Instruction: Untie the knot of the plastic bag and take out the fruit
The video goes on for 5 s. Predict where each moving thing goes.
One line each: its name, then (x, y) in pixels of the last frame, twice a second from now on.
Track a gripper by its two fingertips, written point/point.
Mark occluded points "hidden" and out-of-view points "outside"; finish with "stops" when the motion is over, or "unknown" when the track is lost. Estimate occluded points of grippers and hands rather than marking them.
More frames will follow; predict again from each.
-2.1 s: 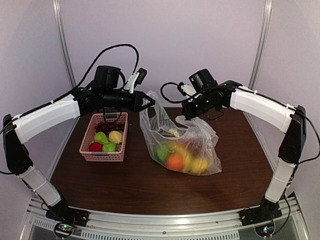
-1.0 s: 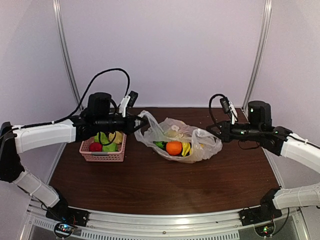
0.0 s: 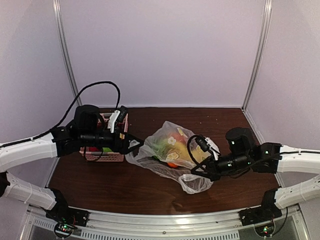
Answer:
translucent plastic bag: (173, 155) (173, 154) (175, 154) (175, 154) (183, 148) (197, 137) (204, 137) (200, 134) (200, 133) (200, 133) (195, 129)
orange: (173, 160) (174, 159) (174, 159) (174, 159) (179, 159) (189, 158) (200, 161) (193, 158) (194, 158) (195, 157) (187, 153)
small green toy watermelon: (159, 150) (159, 151) (158, 151) (158, 151) (164, 151) (174, 149) (184, 153) (178, 150) (178, 148) (181, 148) (179, 141)
yellow banana: (179, 152) (179, 152) (179, 151) (179, 151) (184, 150) (194, 148) (200, 149) (196, 147) (196, 145) (198, 145) (192, 143)
yellow lemon: (197, 155) (196, 157) (194, 158) (194, 158) (199, 158) (209, 158) (217, 158) (211, 155) (213, 154) (214, 155) (206, 155)
red-orange mango: (178, 138) (177, 138) (177, 138) (177, 138) (182, 138) (191, 137) (197, 139) (193, 136) (193, 134) (195, 134) (191, 131)
robot's left gripper: (132, 138)/(143, 143) (135, 144)/(135, 145) (133, 139)/(133, 139) (133, 138)/(133, 138) (135, 132)/(135, 132) (136, 101)/(148, 103) (140, 143)/(151, 145) (161, 140)/(172, 147) (168, 138)/(182, 144) (169, 139)/(173, 140) (161, 110)/(161, 110)
robot's right gripper: (191, 172)/(191, 172) (189, 170)/(193, 165) (185, 148)/(199, 138) (176, 153)/(191, 141) (179, 141)/(183, 139) (209, 95)/(209, 95) (208, 105)/(208, 105) (207, 90)/(207, 90) (206, 90)/(206, 90) (206, 93)/(206, 93) (207, 86)/(207, 86)

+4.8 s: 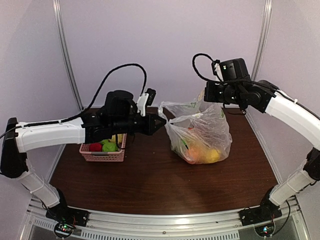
translucent plastic bag: (199, 131) (189, 127) (188, 138) stops
orange: (193, 155) (178, 150) (177, 155) (177, 155) (177, 155) (177, 155) (181, 154) (185, 153) stops
small green toy watermelon: (181, 145) (176, 136) (174, 138) (174, 138) (174, 138) (174, 138) (172, 140) (172, 142) stops
yellow banana: (196, 145) (186, 141) (189, 146) (189, 146) (189, 146) (189, 146) (187, 143) (186, 140) stops
yellow lemon: (211, 156) (197, 154) (199, 158) (199, 158) (199, 158) (199, 158) (201, 155) (204, 151) stops
red-orange mango: (194, 134) (186, 129) (184, 136) (184, 136) (184, 136) (184, 136) (183, 134) stops
dark red apple: (210, 140) (202, 138) (202, 142) (202, 142) (202, 142) (202, 142) (201, 139) (200, 137) stops
robot's left gripper: (165, 121)/(165, 121) (156, 108)/(156, 108) (154, 117)/(158, 117) (138, 121)/(148, 123) (146, 133)/(153, 134) (154, 131)/(159, 132) (164, 135)/(164, 136) (190, 164)/(190, 164) (200, 167)/(204, 171) (165, 136)/(183, 149) (141, 123)/(160, 130)
robot's right gripper: (206, 91)/(206, 91) (201, 98)/(201, 98) (191, 109)/(191, 109) (192, 107)/(192, 107) (192, 107)/(192, 107) (191, 107)/(191, 107) (191, 107)/(191, 107) (191, 107)/(191, 107) (191, 109)/(191, 109) (192, 109)/(192, 109) (191, 111)/(196, 111)

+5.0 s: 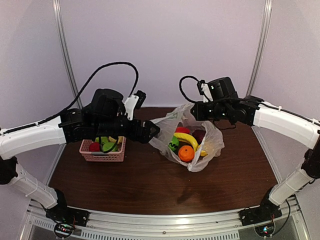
translucent plastic bag: (187, 136) (188, 136) (185, 136) (181, 133) (179, 133) (178, 137) (178, 137) (178, 136) (180, 136) stops
yellow lemon: (205, 149) (205, 149) (204, 149) (203, 145) (202, 147) (202, 149) (201, 149) (201, 148) (201, 148) (201, 143) (200, 143)
robot's left gripper: (141, 124)/(159, 130) (147, 125)/(164, 132) (152, 123)/(154, 124) (141, 111)/(142, 111) (141, 106)/(150, 107) (133, 111)/(146, 112) (133, 126)/(143, 127) (139, 128)/(140, 128) stops
robot's right gripper: (192, 111)/(196, 111) (195, 112)/(208, 112) (203, 130)/(221, 128) (215, 138)/(234, 136) (216, 127)/(234, 125) (197, 117)/(213, 112) (169, 141)/(182, 132) (170, 149)/(178, 142) (181, 149)/(187, 143) (181, 140)/(190, 135) (177, 145)/(190, 139)

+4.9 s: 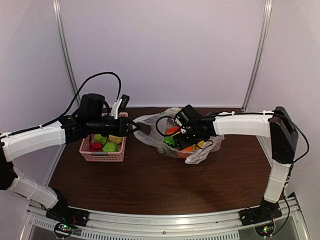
orange: (186, 149) (185, 148) (184, 147) (179, 145) (175, 135) (170, 127) (163, 128) (161, 128) (159, 129) (158, 130) (156, 131)
robot's left gripper: (139, 127)/(139, 127) (139, 128)/(139, 128) (139, 128)/(139, 128) (140, 126)/(140, 126) (139, 126)/(143, 126) (125, 110)/(135, 111) (144, 119)/(153, 119) (152, 123)/(160, 122) (155, 125)/(160, 123) (155, 125)/(160, 123) (151, 125)/(157, 124)
robot's right gripper: (177, 144)/(190, 138) (177, 150)/(192, 144) (179, 150)/(190, 145) (175, 146)/(186, 141) (172, 137)/(183, 130) (169, 128)/(177, 122) (160, 130)/(166, 122) (158, 133)/(164, 124) (158, 132)/(164, 123) (158, 132)/(164, 123) (162, 127)/(175, 114)

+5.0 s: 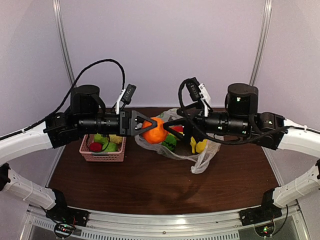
orange: (154, 130) (133, 134) (114, 137) stops
robot's left gripper: (149, 125)/(156, 123) (108, 119)/(118, 117) (107, 134)/(118, 133) (110, 134)/(120, 134) (110, 134)/(121, 135) (110, 135)/(121, 137) (105, 131)/(120, 133) (100, 112)/(114, 112) (124, 130)/(135, 132) (132, 133)/(138, 134) (137, 134)/(140, 134)
robot's right gripper: (164, 125)/(177, 112) (190, 110)/(209, 104) (196, 114)/(215, 109) (196, 117)/(215, 113) (196, 119)/(215, 114) (195, 120)/(214, 116) (195, 120)/(214, 116) (195, 122)/(213, 117) (190, 128)/(206, 121) (188, 130)/(203, 123) (185, 132)/(201, 125)

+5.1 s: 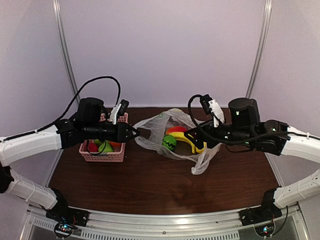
small green toy watermelon: (169, 143) (169, 143) (170, 142) (170, 142) (170, 142) hidden hidden hidden (174, 136) (174, 129) (169, 125)
robot's left gripper: (138, 134)/(140, 134) (140, 133)/(140, 133) (141, 129)/(141, 129) (141, 131)/(141, 131) (143, 133)/(143, 133) (143, 133)/(143, 133) (143, 133)/(143, 133) (143, 132)/(143, 132) (141, 131)/(143, 131) (126, 119)/(138, 121) (138, 120)/(145, 129)
robot's right gripper: (184, 134)/(199, 126) (170, 137)/(179, 130) (172, 145)/(178, 139) (180, 145)/(186, 139) (166, 139)/(179, 133) (161, 141)/(175, 135) (161, 141)/(174, 136) (163, 141)/(175, 135) (167, 145)/(180, 137) (170, 129)/(182, 124) (163, 124)/(171, 120)

